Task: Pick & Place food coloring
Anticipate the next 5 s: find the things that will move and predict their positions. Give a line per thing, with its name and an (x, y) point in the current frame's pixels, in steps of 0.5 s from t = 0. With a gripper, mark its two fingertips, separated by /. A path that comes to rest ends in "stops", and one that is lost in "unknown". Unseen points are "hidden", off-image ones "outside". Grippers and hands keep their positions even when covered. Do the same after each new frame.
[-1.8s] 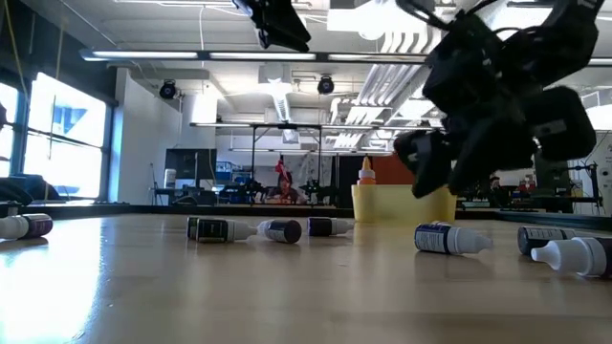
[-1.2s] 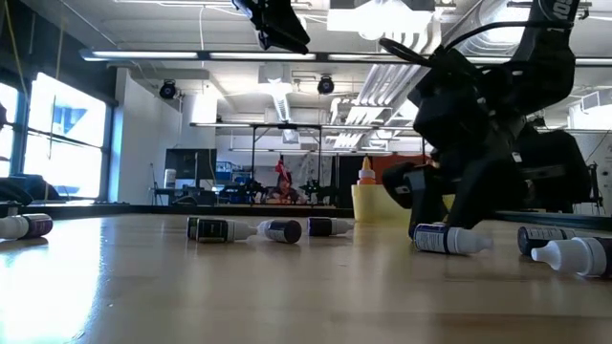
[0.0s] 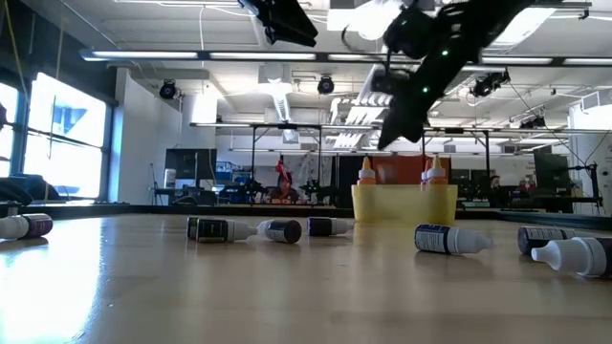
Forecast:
dark-label food coloring bottle: (213, 228) (213, 228) (213, 228) (213, 228) (213, 228) (213, 228) (212, 228) hidden (218, 226) (219, 226) (256, 200)
robot's left gripper: (315, 45)/(317, 37) (311, 50)/(312, 41) (309, 77)/(310, 66) (277, 128)/(275, 118) (238, 152)/(232, 141) (214, 199)/(210, 194) (196, 224)/(191, 220) (200, 227)/(194, 224) (208, 226)/(201, 224) (213, 225)/(204, 224) (210, 235)/(199, 236)
robot's right gripper: (378, 146)/(380, 142) (384, 168)/(385, 166) (395, 113)/(393, 112) (417, 92)/(415, 93) (378, 139)/(376, 136) (350, 129)/(349, 126) (347, 128)/(346, 126) (320, 94)/(320, 95) (325, 106)/(324, 107) (321, 149)/(317, 151) (319, 146)/(317, 148)

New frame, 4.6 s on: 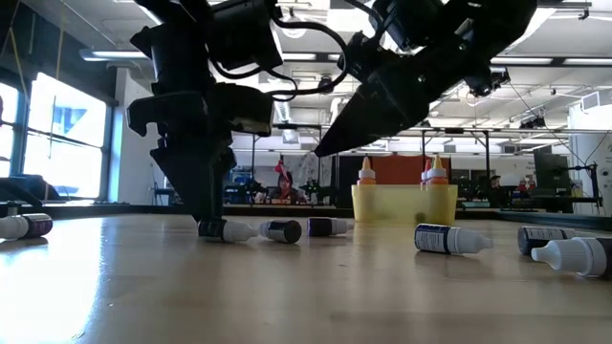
dark-label food coloring bottle: (219, 226) (265, 193) (311, 160) (362, 132) (394, 150) (394, 196) (392, 216) stops
robot's left gripper: (212, 226)/(203, 226) (211, 234)/(200, 235) (227, 228)/(223, 229) (366, 122)/(369, 122) (390, 169)/(395, 170) (391, 173)/(397, 174) (393, 140)/(402, 140) (323, 54)/(330, 49) (270, 56)/(275, 52) (249, 58)/(251, 50) (248, 61)/(250, 53)
robot's right gripper: (319, 148)/(317, 151) (319, 145)/(317, 148) (351, 96)/(349, 101) (413, 86)/(415, 90) (433, 85)/(440, 85) (434, 85)/(441, 85) (433, 85)/(440, 86) (393, 98)/(393, 101) (337, 141)/(334, 142) (302, 160)/(298, 161) (291, 186)/(287, 187)

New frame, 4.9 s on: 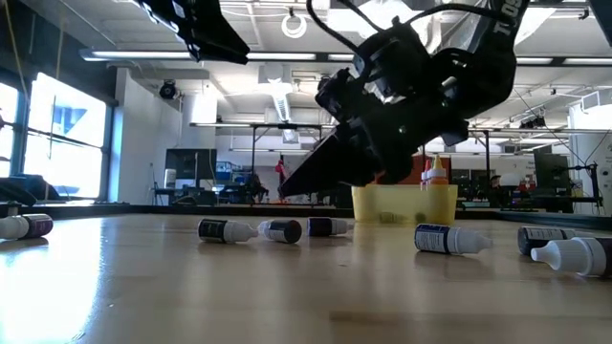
purple food coloring bottle: (329, 226) (330, 226) (332, 226) (333, 226) (336, 225) (343, 214) (344, 176) (385, 156) (404, 154) (404, 169) (402, 188)
robot's left gripper: (249, 61)/(250, 52) (251, 57)/(253, 48) (255, 51)/(257, 42) (252, 56)/(254, 47) stops
robot's right gripper: (284, 188)/(281, 188) (329, 144)/(322, 147) (315, 203)/(310, 203) (305, 241)/(302, 240) (308, 233)/(305, 233) (311, 214)/(309, 213) (310, 175)/(310, 174) (373, 152)/(376, 150) (382, 163)/(385, 162) (386, 183)/(388, 182) (391, 195)/(395, 193)

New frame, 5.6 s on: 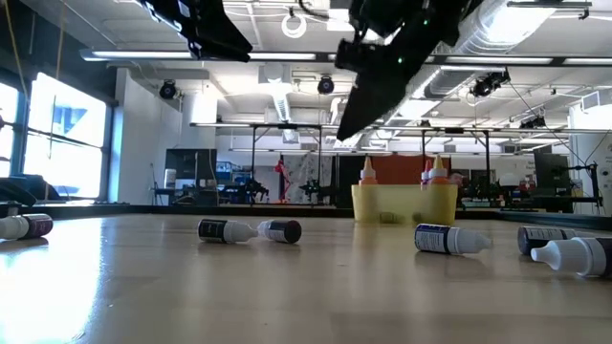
navy-label food coloring bottle: (280, 230) (280, 230) (280, 230) (280, 230) (274, 230) (284, 187) hidden hidden hidden hidden hidden
robot's left gripper: (250, 59)/(253, 51) (250, 59)/(252, 51) (251, 58)/(253, 49) (252, 56)/(252, 46) (252, 56)/(252, 46) (252, 56)/(252, 46) (252, 56)/(252, 46) (252, 56)/(252, 46) (252, 56)/(252, 46) (235, 74)/(238, 58) (136, 110)/(151, 92)
robot's right gripper: (341, 140)/(342, 139) (318, 120)/(314, 129) (285, 204)/(290, 207) (279, 197)/(286, 203) (276, 239)/(281, 239) (280, 195)/(281, 197) (374, 132)/(378, 131) (392, 178)/(396, 177) (375, 159)/(380, 157) (347, 109)/(348, 109) (361, 141)/(360, 135)

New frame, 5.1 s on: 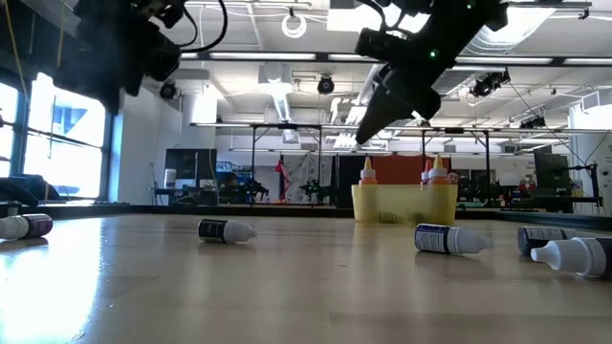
magenta food coloring bottle: (21, 226) (21, 226) (22, 226) (37, 225) (151, 196) (311, 148) (370, 131) (404, 165) hidden hidden hidden
robot's left gripper: (116, 112)/(134, 95) (24, 170)/(50, 167) (8, 220)/(30, 226) (21, 223)/(30, 225) (138, 202)/(145, 202) (339, 107)/(342, 103) (370, 128)/(373, 127) (402, 163)/(405, 164) (400, 164)/(410, 165) (366, 89)/(373, 86) (287, 49)/(291, 43)
robot's right gripper: (359, 140)/(359, 135) (347, 133)/(347, 127) (320, 100)/(323, 95) (323, 99)/(329, 93) (366, 79)/(372, 69) (415, 71)/(424, 63) (421, 75)/(431, 67) (436, 85)/(445, 76) (438, 93)/(446, 85) (441, 106)/(448, 101) (447, 135)/(449, 136)

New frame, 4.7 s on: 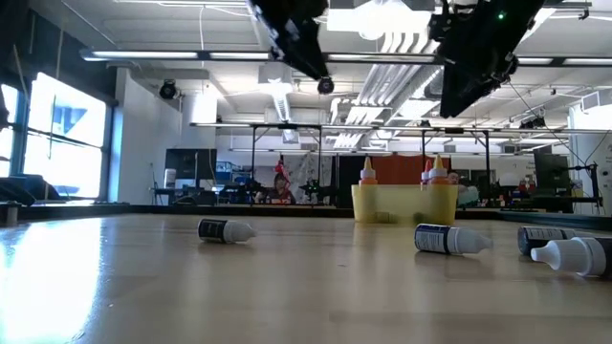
gray-label food coloring bottle: (555, 242) (555, 242) (555, 242) (555, 242) (555, 241) (557, 240) (557, 240) (453, 149) (401, 150) (394, 194) (394, 216)
robot's left gripper: (320, 81)/(326, 78) (267, 64)/(270, 59) (276, 95)/(270, 89) (271, 101)/(266, 92) (271, 101)/(267, 90) (272, 101)/(268, 92) (271, 105)/(268, 96) stops
robot's right gripper: (445, 115)/(452, 113) (422, 128)/(423, 131) (421, 108)/(415, 119) (551, 111)/(519, 125) (535, 157)/(513, 167) (556, 259)/(531, 259) (561, 277)/(535, 269) (433, 164)/(429, 158) (382, 151)/(386, 147) (375, 168)/(381, 162) (360, 124)/(365, 120)

